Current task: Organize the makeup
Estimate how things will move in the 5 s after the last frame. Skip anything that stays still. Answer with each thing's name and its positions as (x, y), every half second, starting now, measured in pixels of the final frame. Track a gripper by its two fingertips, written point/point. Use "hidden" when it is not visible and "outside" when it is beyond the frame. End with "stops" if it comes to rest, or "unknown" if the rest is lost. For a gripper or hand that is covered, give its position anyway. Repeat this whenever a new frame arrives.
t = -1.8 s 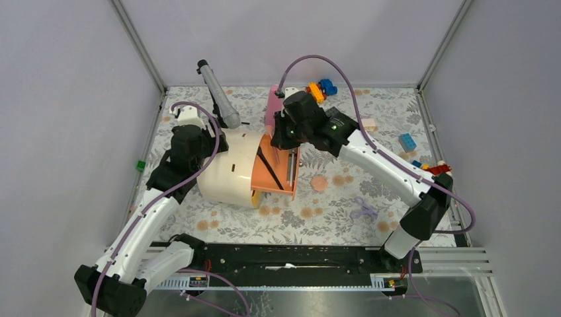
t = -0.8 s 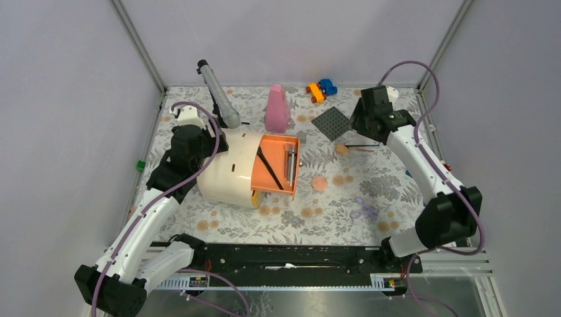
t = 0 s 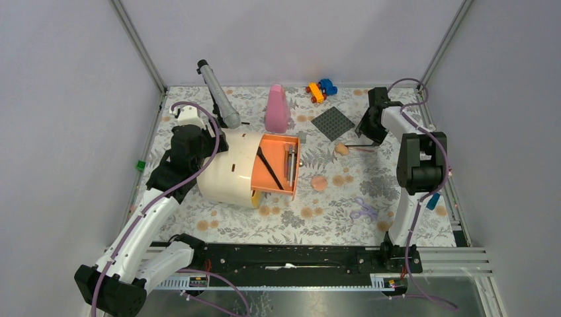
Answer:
thin black makeup brush: (361, 145) (361, 145) (361, 146) (360, 150) (355, 153) stops
thin pink makeup brush: (361, 150) (361, 150) (361, 150) (365, 157) (369, 162) stops
robot's right gripper: (361, 137)/(373, 143) (359, 142)/(370, 148) (362, 143)/(367, 146) (362, 145)/(363, 146) (357, 149)/(357, 149) (342, 123)/(342, 123) (353, 140)/(361, 143) (352, 153)/(359, 155) (352, 151)/(357, 153) (354, 153)/(357, 154) (357, 156)/(357, 156)

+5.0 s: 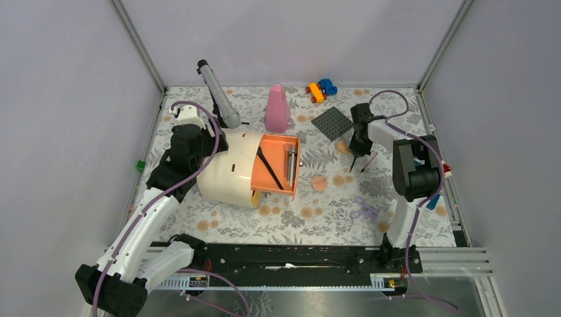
thin black makeup brush: (355, 157) (329, 122) (279, 133) (273, 149) (274, 161) (275, 166) stops
robot's right gripper: (357, 156)/(357, 156) (343, 113)/(343, 113) (270, 128)/(270, 128) (275, 152)/(275, 152) (273, 160)/(278, 158) (296, 131)/(307, 131) (369, 160)/(379, 165) (362, 162)/(371, 166) (364, 162)/(371, 165) (367, 162)/(370, 163) (370, 162)/(370, 162)

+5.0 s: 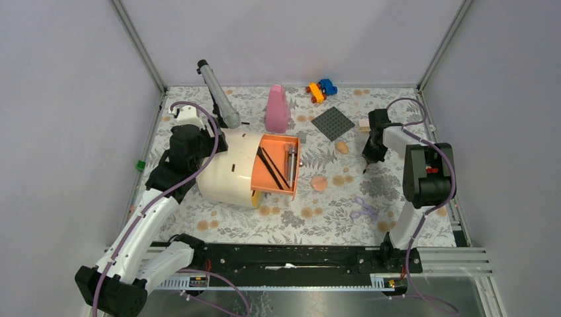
thin pink makeup brush: (369, 162) (351, 110) (285, 131) (278, 158) stops
robot's right gripper: (370, 162)/(370, 162) (350, 114)/(350, 114) (275, 129)/(275, 129) (273, 154)/(273, 154) (271, 156)/(279, 153) (301, 125)/(313, 124) (354, 139)/(370, 144) (358, 164)/(379, 172) (356, 165)/(380, 174) (356, 166)/(379, 175) (359, 190)/(382, 203)

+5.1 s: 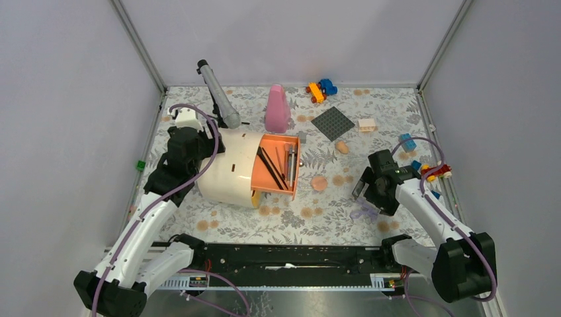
beige makeup sponge: (342, 147) (342, 147) (342, 147) (342, 147) (342, 147) (342, 147) (342, 147) (342, 147) (333, 140) (302, 124) (284, 141)
purple eyelash curler: (364, 209) (362, 209) (344, 195) (338, 189) (334, 186) stops
robot's right gripper: (357, 198)/(380, 211) (352, 202)/(374, 216) (336, 186)/(354, 200) (342, 158)/(362, 169) (348, 161)/(370, 170) (342, 154)/(364, 162) (330, 142)/(351, 142) (332, 144)/(349, 143) (338, 143)/(346, 143) (286, 116)/(295, 114) (273, 136)/(283, 132)

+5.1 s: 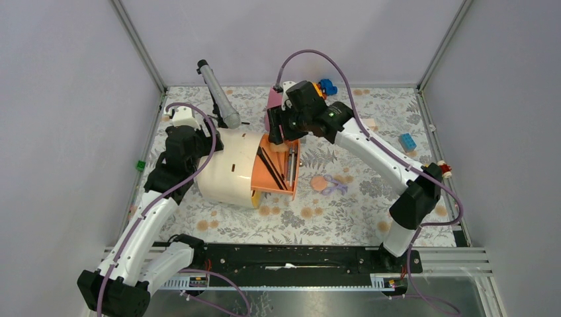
robot's right gripper: (269, 139)/(284, 134) (282, 130)/(303, 125) (334, 156)/(358, 157) (336, 185)/(358, 187) (329, 186)/(348, 181) (330, 190)/(346, 186) (332, 191)/(340, 190) (326, 194)/(342, 192) (330, 200)/(343, 198) (333, 199)/(339, 197) (334, 191)/(339, 190)

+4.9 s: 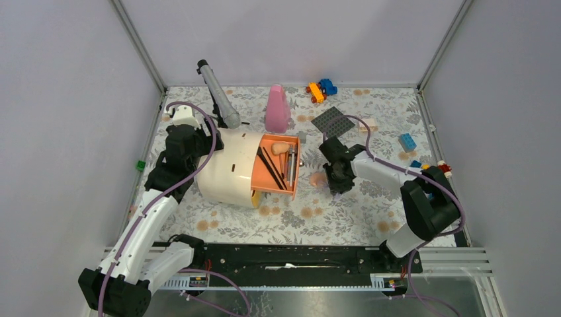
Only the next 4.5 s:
purple eyelash curler: (334, 186) (309, 173) (283, 161) (271, 161) (271, 169) stops
robot's right gripper: (334, 194)/(339, 193) (319, 147)/(325, 146) (283, 152)/(288, 150) (280, 167)/(284, 164) (275, 171)/(284, 163) (274, 160)/(290, 147) (336, 144)/(358, 146) (321, 173)/(332, 174) (318, 175)/(328, 177) (322, 176)/(324, 177)

